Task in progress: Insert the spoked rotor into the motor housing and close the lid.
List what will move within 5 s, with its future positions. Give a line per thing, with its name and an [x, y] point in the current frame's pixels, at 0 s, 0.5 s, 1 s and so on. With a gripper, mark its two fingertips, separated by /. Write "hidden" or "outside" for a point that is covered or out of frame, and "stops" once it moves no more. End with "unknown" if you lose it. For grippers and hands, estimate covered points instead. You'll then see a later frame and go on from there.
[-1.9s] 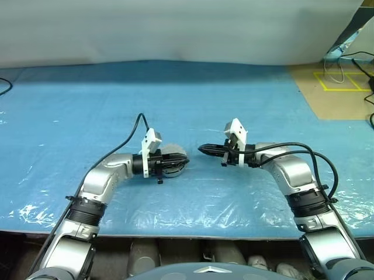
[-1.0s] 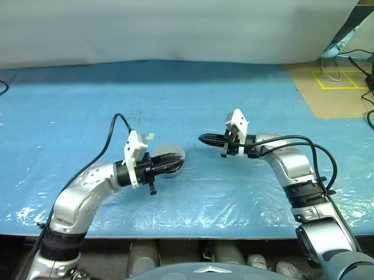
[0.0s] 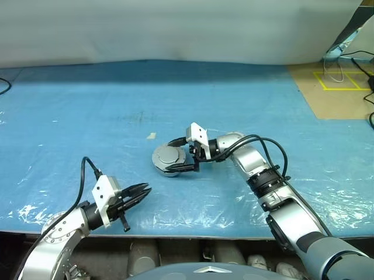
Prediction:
left gripper: [148, 184]/[152, 188] [153, 173]/[157, 177] [148, 182]/[150, 186] [146, 185]/[149, 189] [145, 187]/[147, 191] [144, 188]/[146, 192] [143, 186]/[145, 190] [140, 184]/[143, 188] [140, 185]/[143, 190] [141, 184]/[144, 188] [149, 173]/[151, 176]

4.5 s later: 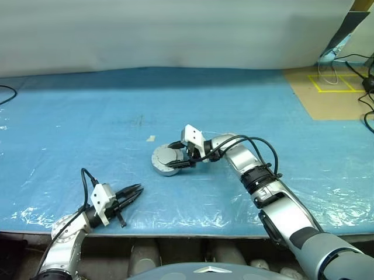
left gripper: [141, 184]/[144, 188] [149, 173]/[151, 176] [157, 161]/[159, 163] [162, 152]/[164, 154] [161, 153]/[162, 155] [165, 153]/[167, 155] [158, 154]/[160, 155] [151, 155]/[153, 156] [155, 153]/[157, 154] [152, 154]/[154, 156] [157, 153]/[159, 155]

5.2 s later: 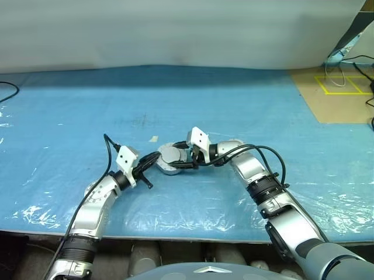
round silver lid: [171, 156] [173, 158] [175, 159] [177, 159] [175, 159] [175, 158] [171, 157] [168, 149] [171, 124] [166, 121] [163, 120]
round silver motor housing: [171, 161] [173, 162] [175, 163] [177, 163] [175, 163] [175, 162] [172, 160] [169, 151] [172, 127] [166, 124] [163, 123]
left gripper: [160, 152]/[161, 153] [161, 154]/[163, 155] [163, 156]/[165, 157] [165, 157]/[167, 159] [163, 157]/[165, 159] [162, 156]/[163, 158] [161, 154]/[163, 157] [160, 150]/[164, 152] [147, 145]/[157, 150] [151, 141]/[164, 142] [161, 133]/[168, 130]
right gripper: [172, 145]/[168, 164] [178, 140]/[172, 158] [188, 140]/[181, 154] [199, 158]/[198, 156] [184, 166]/[181, 164] [183, 166]/[180, 163] [182, 164]/[180, 160] [179, 155]/[177, 151] [183, 134]/[181, 128] [179, 131]/[177, 125] [178, 129]/[175, 122]

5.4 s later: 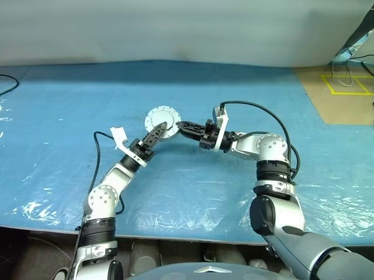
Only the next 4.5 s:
round silver lid: [163, 122] [163, 126] [164, 130] [166, 131] [170, 129] [162, 126] [138, 125] [124, 126] [117, 128] [117, 128]
round silver motor housing: [164, 124] [164, 128] [164, 132] [167, 132] [170, 130] [162, 128] [139, 129] [124, 130] [118, 132] [117, 132]
left gripper: [163, 129]/[167, 122] [162, 131]/[165, 125] [161, 134]/[164, 128] [163, 134]/[166, 129] [166, 132]/[169, 127] [158, 128]/[160, 123] [136, 129]/[139, 122] [120, 129]/[124, 122] [84, 128]/[105, 120] [110, 113]/[137, 116]
right gripper: [178, 129]/[176, 123] [178, 130]/[176, 123] [178, 130]/[176, 124] [179, 129]/[176, 122] [179, 128]/[177, 121] [177, 130]/[175, 124] [176, 126]/[174, 121] [175, 127]/[173, 125] [175, 132]/[173, 131] [203, 123]/[202, 121]

